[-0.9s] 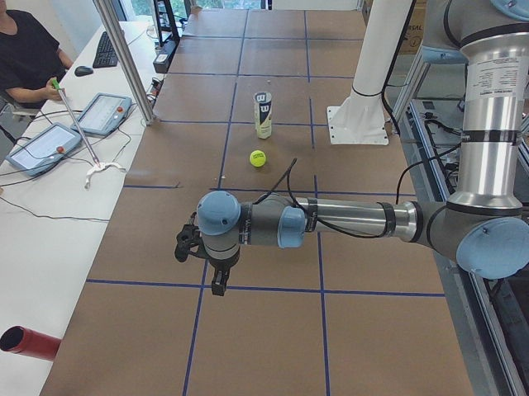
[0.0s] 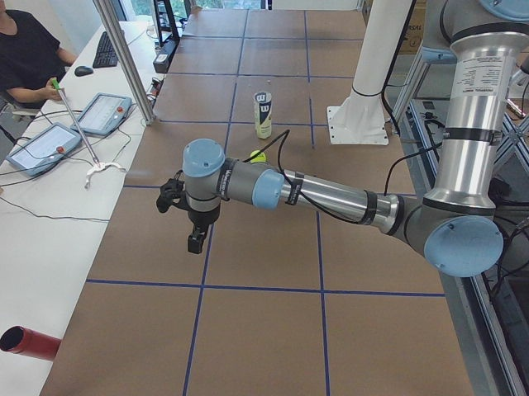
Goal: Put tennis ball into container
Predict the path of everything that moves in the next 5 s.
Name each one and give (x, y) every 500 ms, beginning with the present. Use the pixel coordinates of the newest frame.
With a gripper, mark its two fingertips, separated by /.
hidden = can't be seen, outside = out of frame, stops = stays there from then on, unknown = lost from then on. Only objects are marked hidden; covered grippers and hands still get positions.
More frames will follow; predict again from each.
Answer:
yellow tennis ball: (258, 158) (258, 158) (258, 158) (258, 158) (258, 158) (258, 158) (256, 153) (252, 144) (249, 135) (253, 114) (260, 87)
robot gripper: (194, 252)/(198, 245) (213, 218)/(216, 210) (231, 183)/(233, 176) (248, 154)/(248, 147) (250, 163)/(251, 155) (255, 165)/(256, 157) (255, 161)/(256, 152) (252, 152)/(253, 143) (249, 142)/(250, 135) (253, 121)/(254, 113) (260, 94)/(260, 87)

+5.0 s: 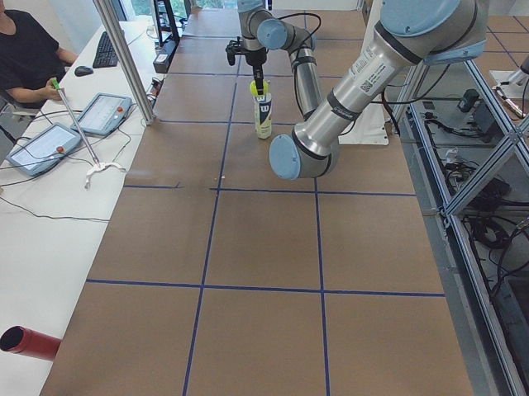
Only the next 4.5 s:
yellow tennis ball: (260, 87) (260, 93) (261, 98) stops
robot gripper: (260, 94)/(260, 87) (261, 94)/(261, 87) (262, 95)/(261, 88) (255, 99)/(255, 92) (240, 108)/(241, 101) (221, 155)/(223, 148) (202, 217)/(205, 210) (207, 241)/(210, 233) (212, 265)/(215, 257) (217, 285)/(220, 277)

